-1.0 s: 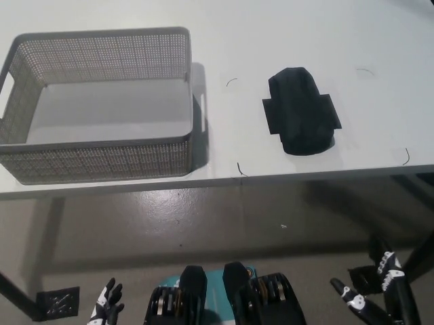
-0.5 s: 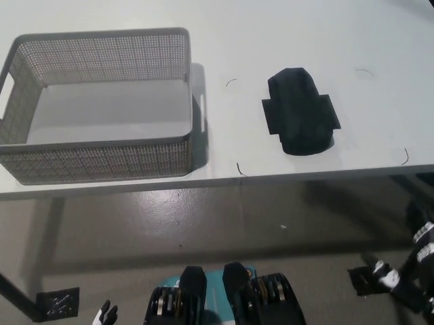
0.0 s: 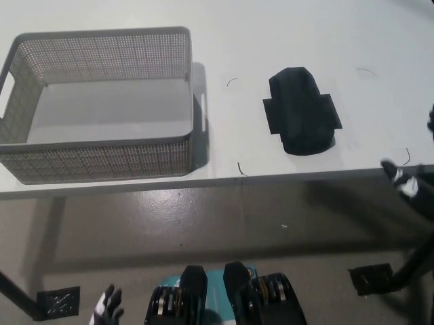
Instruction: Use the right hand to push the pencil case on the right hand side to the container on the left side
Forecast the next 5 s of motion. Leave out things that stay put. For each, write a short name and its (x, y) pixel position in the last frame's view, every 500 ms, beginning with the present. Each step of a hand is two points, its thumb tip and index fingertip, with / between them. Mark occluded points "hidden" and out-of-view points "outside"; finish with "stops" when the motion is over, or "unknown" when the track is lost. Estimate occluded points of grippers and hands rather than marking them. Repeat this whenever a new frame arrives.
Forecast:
black pencil case: (302, 111) (302, 111) (302, 111) (302, 111) (300, 111) (286, 113) (257, 118) (219, 124) (212, 124) (220, 124) (220, 124)
left robot hand: (114, 324)/(111, 286) (110, 295)/(110, 255) (116, 300)/(111, 257) (118, 302)/(112, 258) (117, 303)/(112, 257) (118, 302)/(112, 256) (119, 300)/(113, 253) (120, 298)/(113, 250) (121, 292)/(115, 244) (116, 293)/(111, 244) (117, 294)/(112, 243)
right robot hand: (384, 162)/(433, 106) (359, 101)/(417, 40) (330, 64)/(381, 20) (312, 64)/(353, 37) (296, 81)/(333, 59) (275, 96)/(311, 75) (246, 100)/(280, 79) (203, 107)/(237, 85) (190, 104)/(224, 84) (204, 103)/(240, 68) (235, 60)/(277, 27)

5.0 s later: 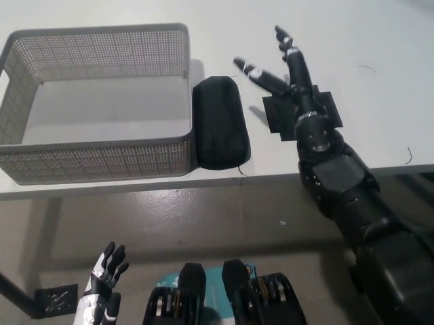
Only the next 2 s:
left robot hand: (117, 294)/(112, 243) (117, 292)/(112, 244) (102, 278)/(104, 227) (70, 263)/(75, 211) (51, 262)/(58, 211)
right robot hand: (235, 60)/(277, 27) (270, 122)/(313, 81) (356, 225)/(400, 184) (380, 258)/(422, 203) (383, 271)/(418, 208)

